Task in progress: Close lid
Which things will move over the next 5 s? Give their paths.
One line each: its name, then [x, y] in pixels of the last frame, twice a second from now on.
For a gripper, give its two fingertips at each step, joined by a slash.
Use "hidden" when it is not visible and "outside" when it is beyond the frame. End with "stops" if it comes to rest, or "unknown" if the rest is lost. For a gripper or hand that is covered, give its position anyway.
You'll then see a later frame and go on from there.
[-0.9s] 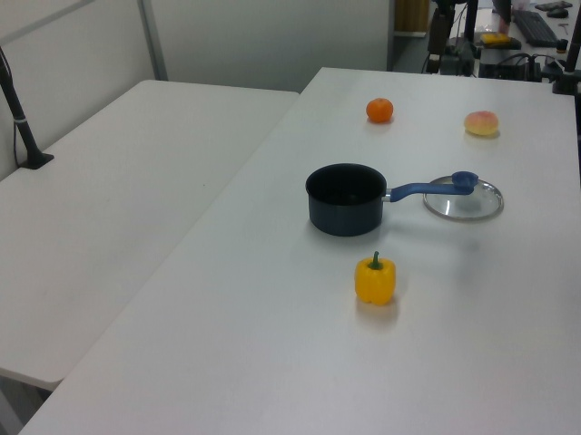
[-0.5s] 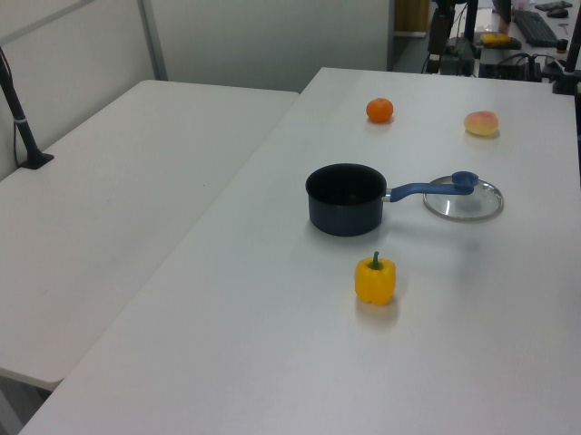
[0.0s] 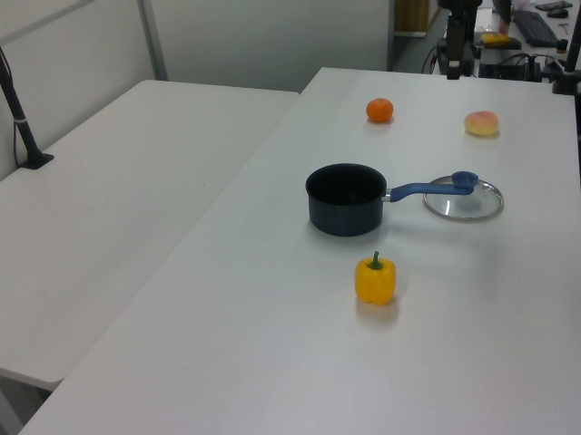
glass lid with blue knob: [463, 197] [463, 197] [463, 197] [463, 197] [463, 197] [463, 198] [464, 185] [463, 134] [441, 108] [391, 134] [370, 156]
gripper: [455, 62]/[451, 79] [489, 94]/[496, 110] [496, 136]/[502, 154] [480, 146]/[481, 166] [465, 164]/[466, 185] [463, 181]/[464, 196] [463, 176]/[463, 190] [468, 114]/[468, 127] [443, 88]/[442, 98] [392, 119]/[387, 130] [368, 143]/[363, 156]

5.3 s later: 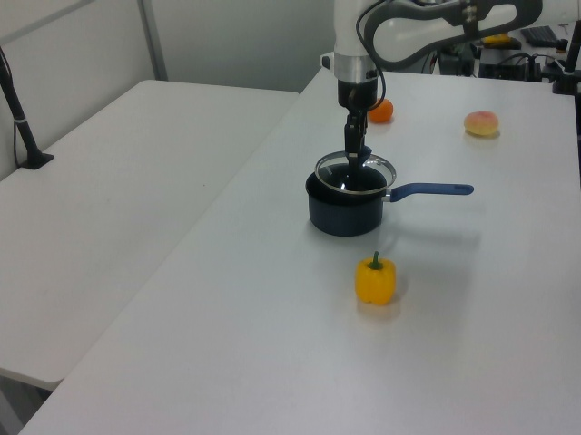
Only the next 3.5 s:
glass lid with blue knob: [356, 171] [350, 176] [349, 178] stops
gripper: [358, 153]/[354, 166] [352, 157]/[347, 170] [351, 160]/[347, 174] [350, 162]/[345, 176] [345, 163]/[340, 177] [348, 148]/[342, 170] [391, 85]/[378, 103] [470, 25]/[451, 35]

